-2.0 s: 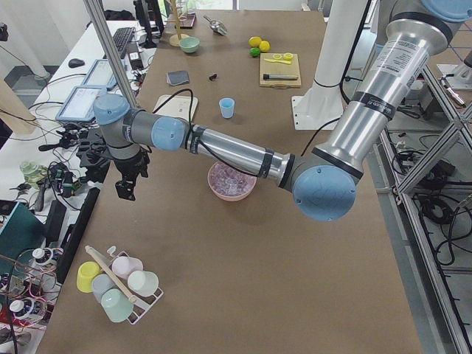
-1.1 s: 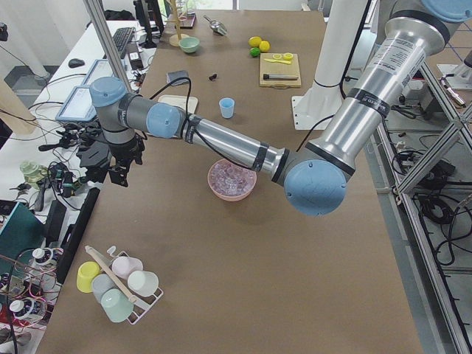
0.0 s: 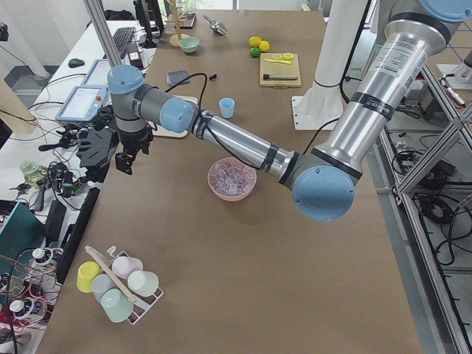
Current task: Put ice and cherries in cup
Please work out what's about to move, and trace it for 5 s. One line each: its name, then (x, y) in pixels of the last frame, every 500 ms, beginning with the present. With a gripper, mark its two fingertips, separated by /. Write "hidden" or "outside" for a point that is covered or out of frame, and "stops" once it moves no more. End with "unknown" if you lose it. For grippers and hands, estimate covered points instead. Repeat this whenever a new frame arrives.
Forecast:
clear ice cube: (229, 190) (229, 190) (229, 190) (229, 190) (229, 190) (229, 190) (229, 190) (229, 190) (229, 190) (229, 186) (230, 181)
robot's left gripper: (130, 174)/(146, 155) (159, 164)/(176, 150) (190, 167)/(207, 156) (208, 178)/(225, 167) (213, 183)/(230, 172) (219, 181)/(237, 170) (223, 189)/(240, 178) (226, 192)/(243, 182) (227, 195)/(243, 186) (230, 190)/(239, 185) (225, 182)/(234, 177)

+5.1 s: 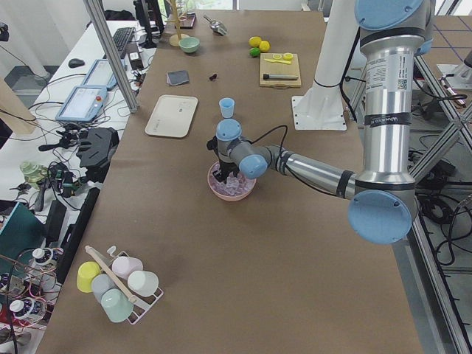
clear ice cube: (230, 179) (209, 145) (197, 117) (207, 103) (214, 92) (212, 90) hidden hidden hidden hidden hidden
robot's left gripper: (222, 179)/(231, 174) (198, 152)/(207, 147) (187, 119)/(196, 113) (201, 100)/(208, 95) (210, 94)/(217, 90) (209, 92)/(216, 88) (216, 96)/(223, 92) (217, 100)/(224, 96) (218, 100)/(226, 95) (213, 96)/(225, 90) (192, 117)/(206, 109)
robot's right gripper: outside outside outside outside (222, 1)/outside stops

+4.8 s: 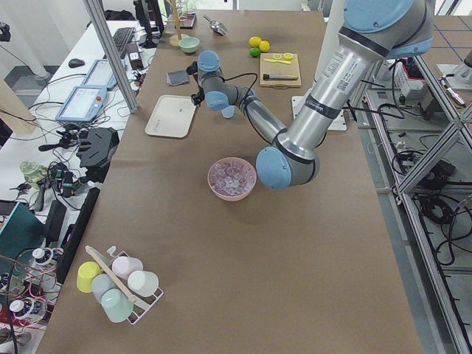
robot's left gripper: (199, 105)/(212, 98) (188, 140)/(203, 132) (192, 161)/(208, 153) (198, 171)/(214, 164) (205, 174)/(221, 168) (212, 178)/(229, 172) (215, 181)/(231, 176) (218, 182)/(232, 176) (220, 184)/(233, 179) (223, 185)/(235, 180) (227, 185)/(234, 183)

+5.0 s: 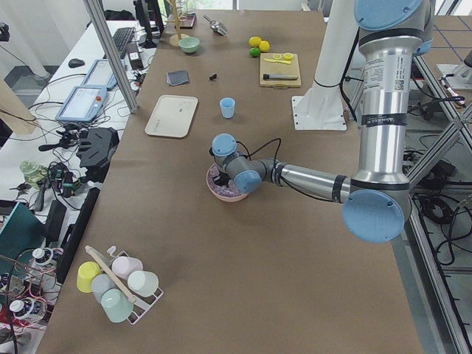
robot's left gripper: (227, 185)/(234, 183) (224, 177)/(231, 174) (208, 146)/(216, 143) (199, 112)/(206, 109) (213, 97)/(219, 95) (226, 95)/(232, 93) (221, 96)/(227, 94) (218, 97)/(224, 95) (211, 95)/(226, 90) (190, 105)/(206, 98) (172, 116)/(188, 104)
robot's right gripper: outside outside outside outside (220, 1)/outside (221, 1)/outside (222, 2)/outside (222, 2)/outside (221, 1)/outside (217, 3)/outside (209, 13)/(210, 6)

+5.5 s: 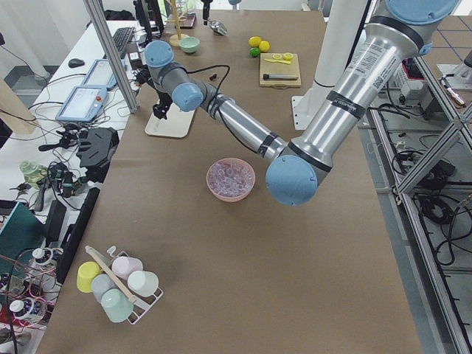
robot's left gripper: (163, 118)/(178, 102) (164, 116)/(179, 100) (164, 114)/(180, 99) (164, 115)/(179, 100) (164, 118)/(180, 103) (164, 118)/(180, 103) (165, 122)/(181, 107) (166, 127)/(182, 112) stops
robot's right gripper: (206, 34)/(208, 27) (208, 55)/(211, 48) (208, 69)/(212, 61) (210, 75)/(215, 67) (208, 75)/(215, 68) (206, 76)/(213, 69) (209, 80)/(216, 73) (209, 80)/(216, 72) (209, 80)/(214, 73) (211, 80)/(214, 77) (206, 73)/(209, 72)

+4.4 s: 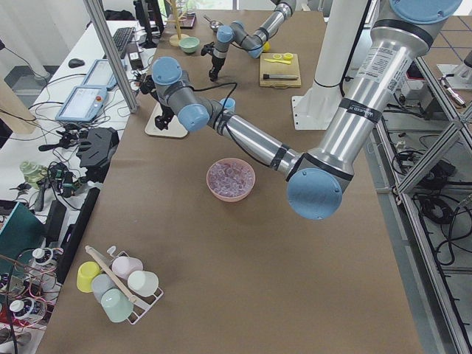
dark red cherries: (213, 77) (209, 70) (205, 63) (207, 61) (219, 80) (222, 88) (224, 96) hidden hidden hidden hidden
robot's left gripper: (166, 128)/(182, 113) (165, 128)/(181, 113) (165, 125)/(181, 111) (165, 122)/(182, 108) (162, 121)/(179, 107) (159, 120)/(177, 107) (158, 119)/(176, 106) (154, 122)/(172, 109) (148, 132)/(164, 117) (139, 161)/(150, 141) (144, 183)/(147, 158)
robot's right gripper: (211, 81)/(214, 77) (208, 76)/(210, 74) (201, 61)/(204, 59) (205, 65)/(207, 64) (217, 85)/(219, 84) (222, 97)/(223, 96) (222, 99)/(224, 96) (219, 88)/(223, 83) (199, 44)/(205, 39) (198, 17)/(202, 10) (211, 3)/outside

